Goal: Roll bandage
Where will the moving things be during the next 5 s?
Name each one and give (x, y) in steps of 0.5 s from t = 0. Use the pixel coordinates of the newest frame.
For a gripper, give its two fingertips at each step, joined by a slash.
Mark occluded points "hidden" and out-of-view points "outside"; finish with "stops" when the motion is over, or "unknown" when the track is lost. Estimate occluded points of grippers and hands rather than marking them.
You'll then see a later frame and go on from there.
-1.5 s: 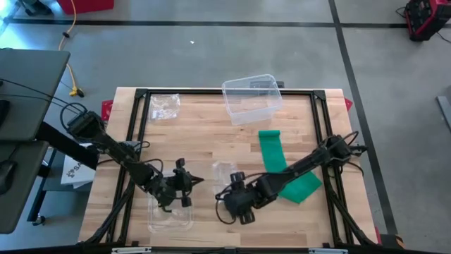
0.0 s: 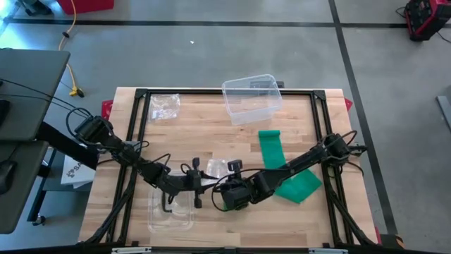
clear plastic zip bag: (221, 173) (222, 172) (223, 172) (224, 171) (226, 172) (230, 173) (230, 173) (228, 174) (227, 174) (229, 176) (231, 179)
robot's left gripper: (219, 179)/(219, 183) (218, 180)/(218, 186) (221, 179)/(221, 184) (218, 174)/(219, 180) (218, 174)/(219, 179) (217, 182)/(217, 187) (205, 183)/(205, 188) (204, 185)/(204, 190) (218, 179)/(219, 185) (224, 181)/(225, 186) (223, 181)/(224, 186)
robot's right gripper: (226, 181)/(226, 181) (225, 180)/(225, 180) (228, 180)/(228, 180) (227, 181)/(227, 181) (223, 182)/(223, 182) (225, 190)/(225, 189) (219, 193)/(220, 181) (229, 179)/(229, 178) (232, 176)/(232, 176) (229, 182)/(229, 182) (227, 184)/(227, 184)

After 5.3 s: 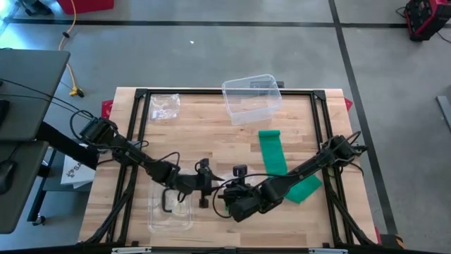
clear plastic zip bag: (233, 180) (235, 177) (237, 175) (241, 164) (237, 168) (239, 171) (241, 173) (242, 176) (242, 170) (242, 176) (240, 177)
robot's left gripper: (224, 181)/(224, 186) (219, 184)/(219, 190) (204, 187)/(205, 192) (205, 186)/(206, 191) (215, 188)/(216, 193) (231, 185)/(231, 190) (233, 178)/(234, 183) (231, 177)/(232, 181) (231, 182)/(230, 187) (238, 183)/(237, 190) (232, 177)/(232, 183)
robot's right gripper: (226, 184)/(226, 184) (231, 192)/(231, 191) (224, 199)/(226, 187) (241, 181)/(241, 180) (236, 181)/(236, 181) (237, 188)/(237, 188) (255, 192)/(255, 187) (251, 195)/(251, 189) (252, 187)/(252, 187) stops

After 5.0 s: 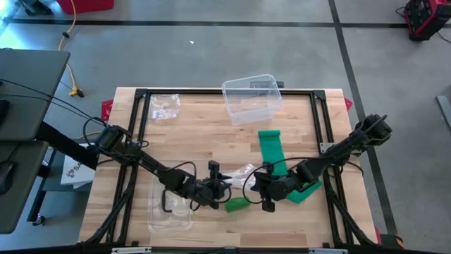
clear plastic zip bag: (240, 177) (242, 180) (243, 182) (243, 183) (229, 173) (234, 176) (236, 178) (237, 178) (238, 181) (233, 171) (231, 162)
robot's left gripper: (232, 177)/(232, 183) (232, 179)/(232, 184) (240, 184)/(240, 189) (239, 186)/(239, 187) (222, 184)/(222, 184) (227, 188)/(227, 188) (227, 188)/(227, 194) (230, 184)/(230, 188) (225, 182)/(226, 186) (228, 185)/(228, 187) (219, 164)/(219, 164)
robot's right gripper: (250, 189)/(250, 189) (248, 190)/(248, 190) (246, 191)/(246, 191) (249, 189)/(249, 189) (241, 189)/(241, 182) (236, 185)/(236, 182) (240, 188)/(240, 188) (240, 189)/(240, 189) (237, 191)/(237, 191) (237, 188)/(237, 188) (243, 195)/(242, 187)

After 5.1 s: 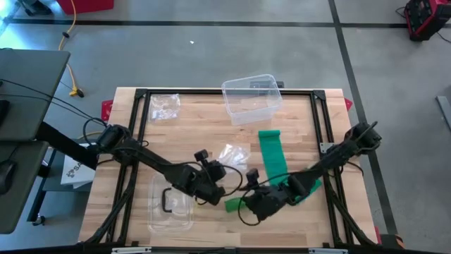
clear plastic zip bag: (232, 159) (235, 166) (227, 161) (220, 157) (216, 156) (217, 157) (219, 158) (221, 159) (226, 160) stops
rolled green bandage: (237, 204) (237, 204) (237, 204) (237, 204) (237, 204) (237, 198) (236, 187) (235, 176) (235, 176) (233, 168) (231, 163)
robot's left gripper: (222, 165)/(222, 165) (227, 169)/(227, 169) (226, 160)/(226, 160) (214, 160)/(214, 160) (207, 163)/(207, 163) (209, 167)/(209, 167) (219, 172)/(219, 172) (219, 172)/(219, 172) (222, 172)/(222, 172) (227, 173)/(227, 173) (233, 174)/(233, 174)
robot's right gripper: (240, 197)/(238, 189) (233, 181)/(231, 173) (236, 189)/(233, 181) (239, 206)/(236, 195) (246, 209)/(243, 198) (240, 207)/(240, 203) (241, 180)/(242, 179) (241, 179)/(241, 177) (242, 183)/(242, 181) (242, 177)/(242, 175) (232, 169)/(234, 165)

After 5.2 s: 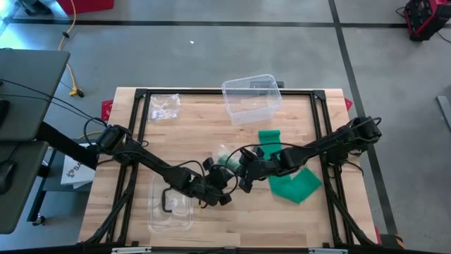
clear plastic zip bag: (225, 158) (227, 164) (229, 166) (230, 174) (232, 178) (231, 181) (230, 183) (229, 184) (229, 185) (228, 189) (227, 192)
rolled green bandage: (230, 163) (230, 166) (228, 167) (231, 176) (235, 180) (237, 182) (234, 184) (232, 184) (230, 185) (228, 190) (227, 193)
robot's left gripper: (233, 175)/(233, 175) (224, 173)/(224, 173) (223, 168)/(223, 168) (226, 173)/(226, 173) (220, 162)/(221, 168) (210, 184)/(211, 190) (216, 173)/(219, 181) (221, 181)/(223, 188) (223, 184)/(223, 184) (223, 188)/(223, 188) (223, 189)/(223, 189)
robot's right gripper: (235, 173)/(237, 166) (237, 184)/(239, 175) (237, 190)/(236, 179) (231, 184)/(230, 177) (233, 185)/(233, 185) (231, 184)/(231, 184) (231, 185)/(231, 185) (232, 186)/(232, 186) (236, 189)/(236, 189) (242, 189)/(242, 185) (237, 197)/(236, 190)

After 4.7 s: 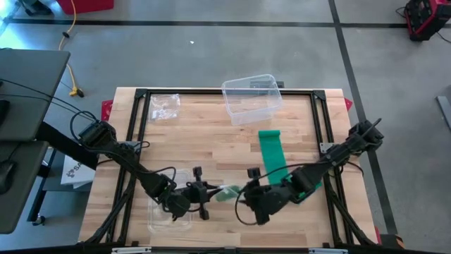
clear plastic zip bag: (228, 192) (227, 193) (225, 194) (224, 195) (225, 194) (224, 197) (223, 201) (222, 201) (224, 198) stops
rolled green bandage: (228, 193) (227, 193) (225, 194) (224, 195) (225, 194) (224, 197) (223, 201) (222, 201) (224, 199) stops
robot's left gripper: (223, 188)/(223, 188) (224, 190)/(224, 190) (225, 191)/(225, 191) (223, 194)/(223, 194) (223, 194)/(223, 194) (222, 197)/(222, 197) (222, 197)/(222, 197) (224, 195)/(224, 201) (225, 190)/(226, 200) (227, 189)/(227, 198) (229, 188)/(230, 195)
robot's right gripper: (238, 199)/(237, 192) (231, 197)/(230, 190) (221, 193)/(220, 187) (224, 192)/(224, 192) (228, 195)/(228, 195) (234, 196)/(233, 194) (227, 201)/(226, 191) (229, 193)/(229, 193) (233, 191)/(233, 191) stops

